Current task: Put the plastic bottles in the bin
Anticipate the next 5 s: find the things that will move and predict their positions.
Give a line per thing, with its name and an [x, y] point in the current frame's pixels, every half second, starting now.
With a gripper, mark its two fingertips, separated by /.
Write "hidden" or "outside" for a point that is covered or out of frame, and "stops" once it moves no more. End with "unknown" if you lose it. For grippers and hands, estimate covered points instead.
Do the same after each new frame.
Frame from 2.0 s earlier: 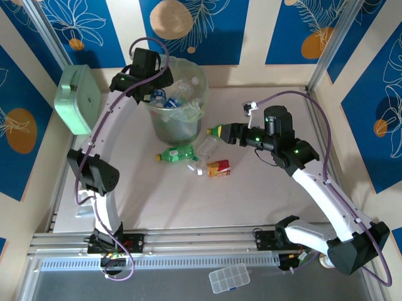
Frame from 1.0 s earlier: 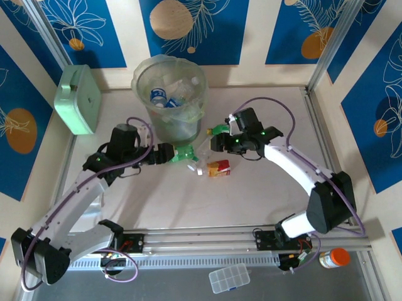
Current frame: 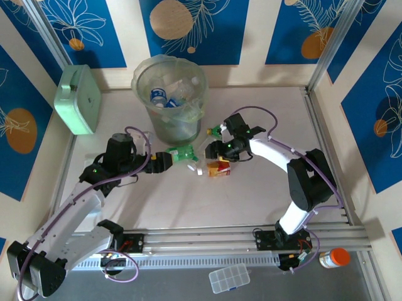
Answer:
orange bottle with red label: [215, 169] [216, 172] [216, 176] [216, 179] [214, 182] [212, 182] [207, 178] [194, 166] [186, 166] [186, 167] [190, 161]
left gripper: [170, 159]/[151, 157] [171, 159]/[151, 157] [172, 160]/[151, 157] [172, 160]/[151, 157] [173, 159]/[151, 156] [173, 158]/[152, 156] [175, 157]/[156, 154] [177, 156]/[166, 151] [180, 154]/[174, 144] [185, 150]/[181, 144] [186, 145]/[181, 140]
right gripper: [207, 153]/[222, 160] [205, 158]/[220, 164] [203, 164]/[219, 168] [201, 170]/[217, 173] [201, 178]/[216, 179] [204, 185]/[218, 180] [200, 183]/[213, 176] [191, 175]/[202, 165] [185, 177]/[200, 160] [187, 178]/[201, 161] [188, 176]/[205, 156]

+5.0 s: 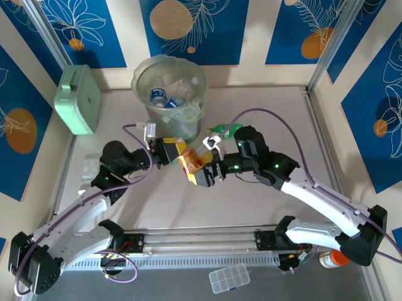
orange bottle with red label: [190, 161] [157, 112] [153, 87] [160, 76] [165, 77] [168, 86] [171, 93] stops
left gripper: [186, 145]/[182, 140] [150, 105]/[139, 102] [157, 78]/[148, 70] [169, 69]/[160, 59] [175, 70]/[166, 60] [175, 73]/[164, 68] [165, 64]/[147, 70] [170, 119]/[151, 119] [154, 136]/[139, 138] [155, 142]/[138, 144] [159, 144]/[140, 147]
right gripper: [188, 176]/[205, 156] [197, 165]/[210, 152] [200, 161]/[214, 149] [204, 160]/[217, 148] [205, 159]/[219, 147] [205, 159]/[219, 147] [206, 157]/[220, 145] [215, 140]/[230, 145] [214, 132]/[232, 147] [203, 135]/[221, 152] [199, 141]/[217, 155]

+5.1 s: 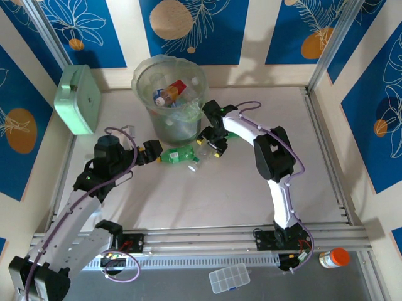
clear bottle with white cap: [205, 151] [212, 156] [206, 147] [201, 139] [201, 140] [201, 144] [198, 134] [177, 92] [155, 74] [165, 65] [173, 68]
left gripper: [160, 144]/[141, 148] [161, 144]/[141, 148] [173, 145]/[152, 145] [187, 140]/[172, 138] [198, 141]/[188, 137] [203, 141]/[195, 138] [200, 131]/[193, 129] [178, 86]/[171, 89] [157, 70]/[150, 77] [168, 62]/[160, 69] [168, 63]/[158, 70]
right gripper: [199, 142]/[217, 156] [206, 148]/[220, 158] [203, 139]/[216, 149] [203, 128]/[210, 133] [203, 129]/[209, 132] [202, 133]/[208, 135] [207, 133]/[215, 136] [224, 125]/[241, 136] [225, 129]/[243, 139] [222, 131]/[241, 137] [222, 131]/[240, 136]

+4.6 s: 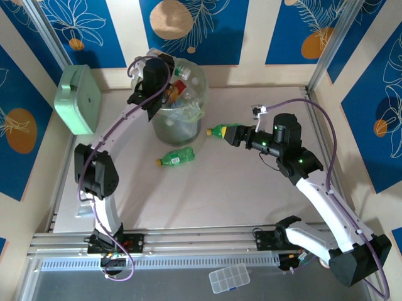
clear bottle with white cap: [168, 63] [174, 69] [180, 75] [186, 80] stops
green bottle with yellow cap: [226, 131] [226, 131] [226, 131] [226, 131] [226, 131] [226, 131] [226, 131] [223, 133] [220, 135] [215, 137] [209, 139]
left gripper: [171, 61]/[163, 68] [168, 64]/[156, 71] [164, 66]/[150, 74] [160, 69]/[144, 78] [161, 119]/[140, 121] [162, 139]/[143, 142] [164, 141]/[145, 143] [175, 145]/[155, 146] [186, 150]/[165, 148] [196, 151]/[177, 147] [204, 147]/[193, 142]
right gripper: [222, 131]/[240, 137] [222, 130]/[240, 135] [222, 130]/[240, 134] [222, 129]/[239, 133] [225, 122]/[241, 132] [230, 119]/[243, 140] [225, 119]/[236, 139] [221, 123]/[233, 139] [217, 126]/[230, 140] [211, 129]/[224, 138] [202, 131]/[213, 133]

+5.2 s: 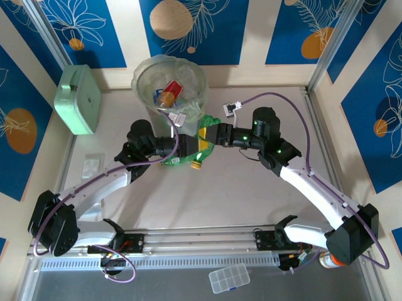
green bottle with yellow cap: [206, 140] [199, 130] [192, 121] [173, 95] [159, 74] [157, 73] [158, 80] stops
left gripper: [208, 145]/[199, 140] [203, 135]/[195, 133] [198, 125]/[191, 126] [179, 99]/[171, 101] [165, 78]/[156, 81] [164, 76]/[154, 78] [168, 80]/[153, 83] [174, 108]/[158, 109] [180, 136]/[163, 134] [185, 159]/[168, 155] [187, 160]/[171, 154]
right gripper: [199, 132]/[208, 132] [206, 130]/[218, 127] [214, 127]/[228, 123] [217, 131]/[231, 125] [217, 136]/[231, 130] [216, 140]/[230, 134] [214, 140]/[228, 134] [216, 140]/[231, 136] [217, 139]/[233, 139] [220, 139]/[238, 143] [228, 141]/[246, 148]

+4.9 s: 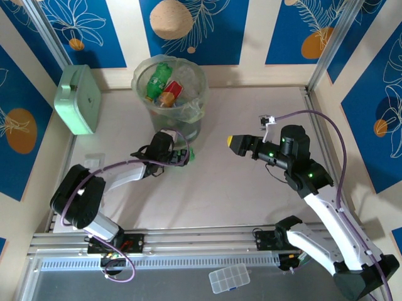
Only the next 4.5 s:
green bottle with yellow cap: [177, 157] [179, 158] [181, 158] [183, 159] [189, 146] [195, 133] [171, 88] [144, 61] [144, 65] [147, 68]
left gripper: [187, 159]/[171, 154] [187, 161]/[172, 155] [187, 163]/[174, 156] [187, 165]/[175, 157] [193, 152]/[182, 145] [200, 139]/[189, 133] [178, 93]/[166, 93] [153, 64]/[142, 67] [152, 68]/[141, 70] [157, 71]/[142, 72]

